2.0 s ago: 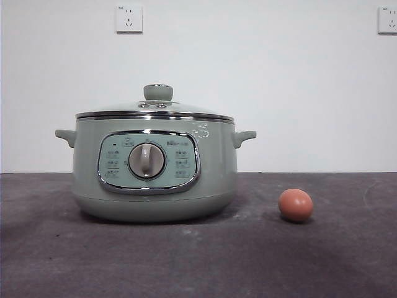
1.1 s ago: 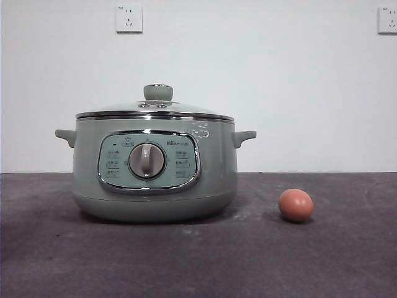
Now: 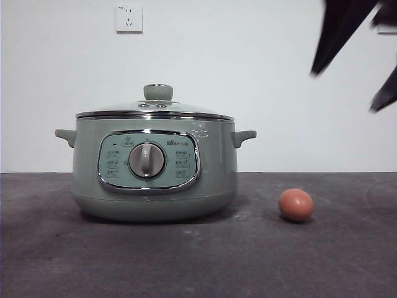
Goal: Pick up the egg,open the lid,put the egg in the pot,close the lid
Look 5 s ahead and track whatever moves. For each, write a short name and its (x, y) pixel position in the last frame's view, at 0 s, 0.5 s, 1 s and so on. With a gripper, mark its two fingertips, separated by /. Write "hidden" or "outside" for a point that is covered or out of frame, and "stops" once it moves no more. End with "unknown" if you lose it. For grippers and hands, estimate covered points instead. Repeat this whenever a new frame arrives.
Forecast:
brown egg: (295, 206) (295, 206) (297, 204) (303, 169) (345, 24) (358, 12) (357, 11) (356, 10) (326, 12) (209, 61) hidden
glass pot lid with knob: (155, 106) (155, 106) (155, 106) (155, 106) (155, 106) (155, 106) (155, 106) (153, 98) (136, 53) hidden hidden
left gripper: outside outside outside outside (64, 50)/(104, 20) (137, 91)/(178, 79) (143, 100)/(182, 91) (146, 90)/(171, 86) (127, 37)/(154, 31) outside outside
right gripper: (314, 74)/(373, 110) (273, 178)/(332, 186) (274, 211)/(320, 216) (283, 173)/(316, 175) (319, 27)/(359, 37) (330, 16)/(370, 28) (329, 15)/(369, 27) (328, 14)/(367, 26) (301, 13)/(338, 25) (191, 61)/(220, 69) (152, 147)/(179, 152)

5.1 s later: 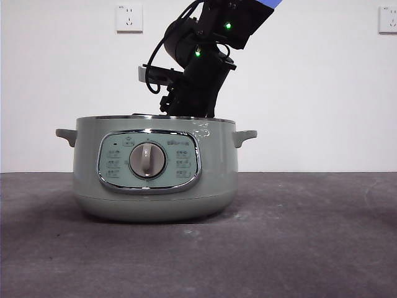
glass pot lid with knob: hidden hidden (105, 28) (143, 82) (155, 99) (155, 103) stops
left gripper: outside outside outside (134, 66)/(162, 64) (148, 88)/(174, 84) (148, 95)/(174, 91) (147, 100)/(177, 95) (141, 92)/(177, 84) (126, 65)/(170, 49) outside outside
right gripper: (149, 166)/(175, 171) (141, 161)/(185, 168) outside outside outside outside outside outside outside outside outside

